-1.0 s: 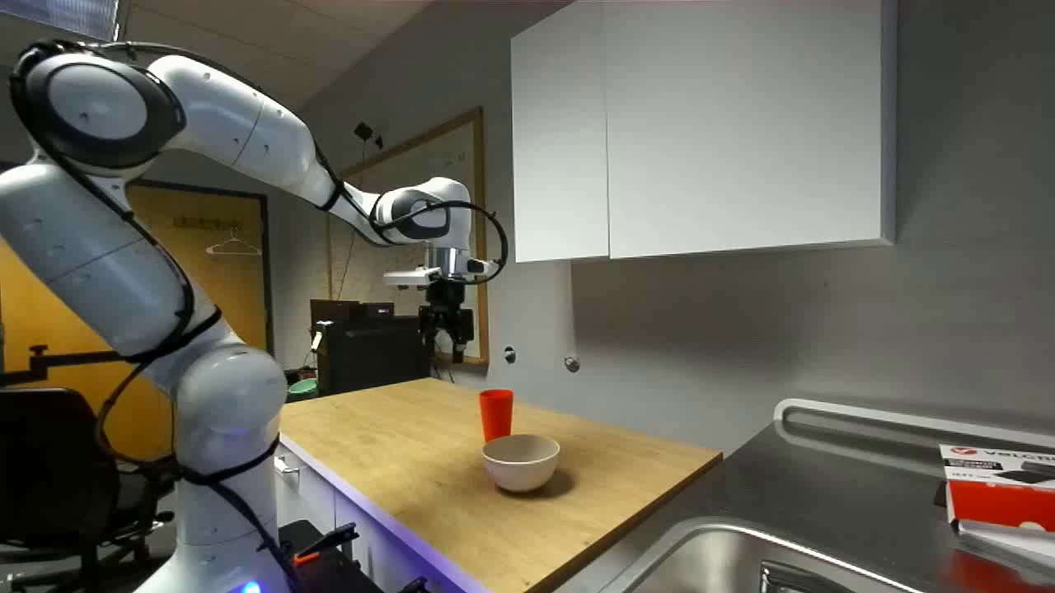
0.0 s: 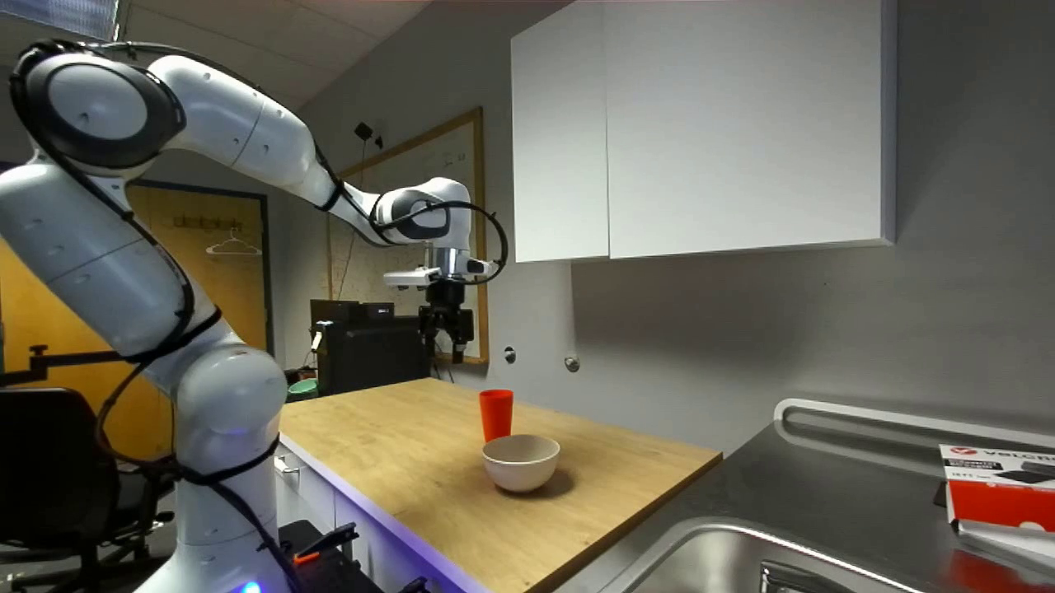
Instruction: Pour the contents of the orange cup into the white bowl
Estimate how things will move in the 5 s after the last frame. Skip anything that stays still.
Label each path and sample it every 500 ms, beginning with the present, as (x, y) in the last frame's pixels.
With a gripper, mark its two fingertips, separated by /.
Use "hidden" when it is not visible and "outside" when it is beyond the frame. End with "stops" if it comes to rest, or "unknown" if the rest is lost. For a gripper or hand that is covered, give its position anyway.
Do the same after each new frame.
gripper: (457, 362)/(431, 356) (457, 362)/(431, 356) (459, 363)/(433, 357) (462, 361)/(438, 356) (472, 364)/(450, 359) (481, 369)/(459, 363) (489, 379)/(468, 372) (497, 392)/(477, 384) (494, 400)/(483, 395) (493, 396)/(492, 395) (503, 394)/(502, 394)

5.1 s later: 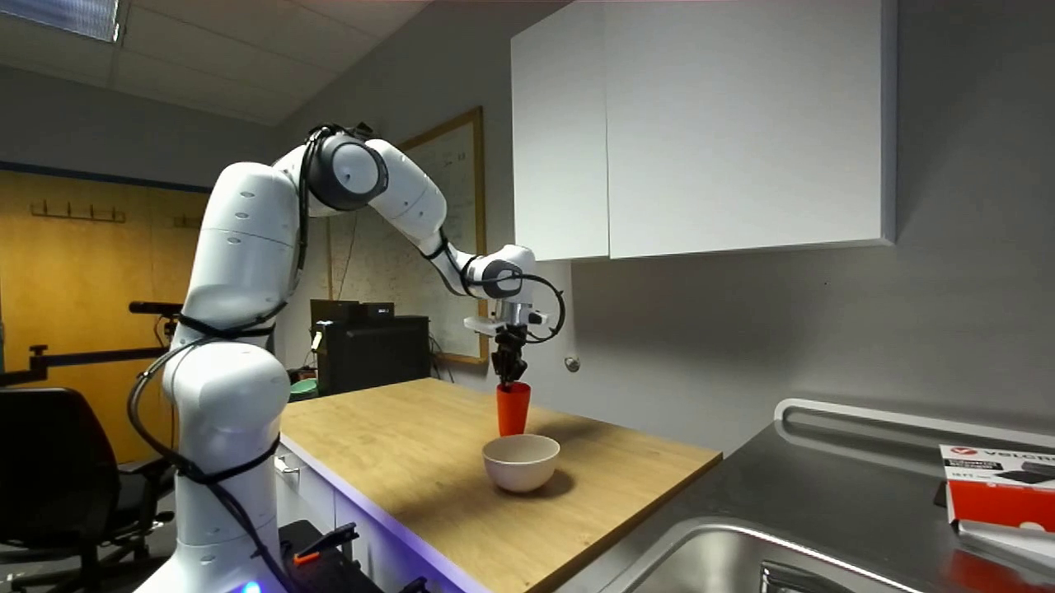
orange cup: (513, 409) (533, 411) (533, 416) (529, 413) (524, 399) (521, 389) hidden (526, 395) hidden hidden hidden
gripper: (506, 393)/(505, 393) (528, 393)/(527, 392) (529, 402)/(529, 401) (526, 399)/(526, 397) (524, 384)/(524, 382) (520, 372)/(520, 370) (518, 373)/(518, 371) (519, 378)/(518, 376) (522, 368)/(522, 366) (524, 360)/(523, 358) (524, 358)/(524, 357)

